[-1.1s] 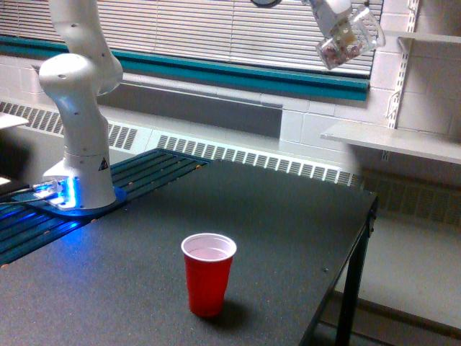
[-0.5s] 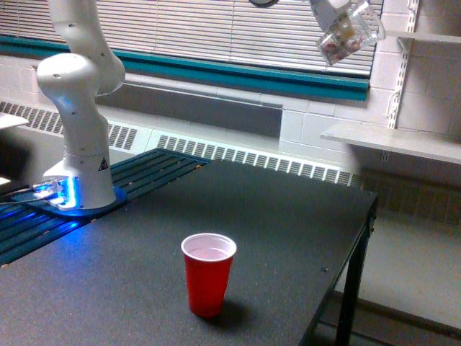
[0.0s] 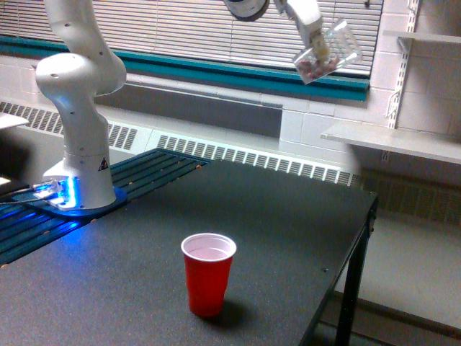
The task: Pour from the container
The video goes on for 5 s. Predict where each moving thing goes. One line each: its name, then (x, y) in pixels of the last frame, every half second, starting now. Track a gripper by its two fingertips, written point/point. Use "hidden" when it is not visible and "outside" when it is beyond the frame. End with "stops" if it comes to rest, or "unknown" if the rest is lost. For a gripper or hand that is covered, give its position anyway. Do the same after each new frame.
clear plastic container: (328, 53) (292, 71) (251, 86) (215, 105) (186, 126) (170, 152) (166, 168) (165, 179) (165, 185) (166, 187) (168, 183)
small wrapped candies: (314, 70) (279, 86) (236, 101) (201, 118) (172, 138) (157, 162) (153, 177) (153, 186) (154, 191) (154, 192) (157, 189)
gripper: (326, 62)/(325, 63) (291, 81)/(292, 81) (249, 98)/(250, 98) (211, 115)/(214, 116) (179, 133)/(182, 133) (166, 157)/(170, 158) (160, 173)/(163, 173) (160, 184)/(163, 184) (159, 189)/(162, 189) (159, 192)/(162, 192) (161, 187)/(164, 187)

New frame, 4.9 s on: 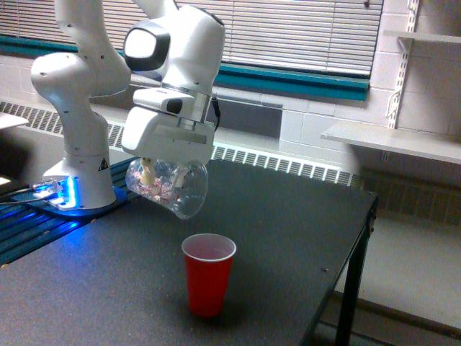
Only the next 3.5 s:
clear plastic container: (167, 185) (169, 178) (172, 175) (176, 172) (176, 168) (177, 163) (178, 158) (179, 157)
red plastic cup: (208, 274) (208, 274) (211, 276) (214, 277) (215, 278) stops
small wrapped candies: (155, 190) (161, 187) (168, 186) (174, 186) (170, 178) (174, 175) (186, 178) (211, 227)
gripper: (161, 189)/(164, 189) (163, 181)/(166, 181) (166, 178)/(169, 178) (169, 177)/(172, 177) (170, 173)/(172, 173) (170, 168)/(172, 168) (171, 162)/(174, 163) (172, 162)/(175, 163)

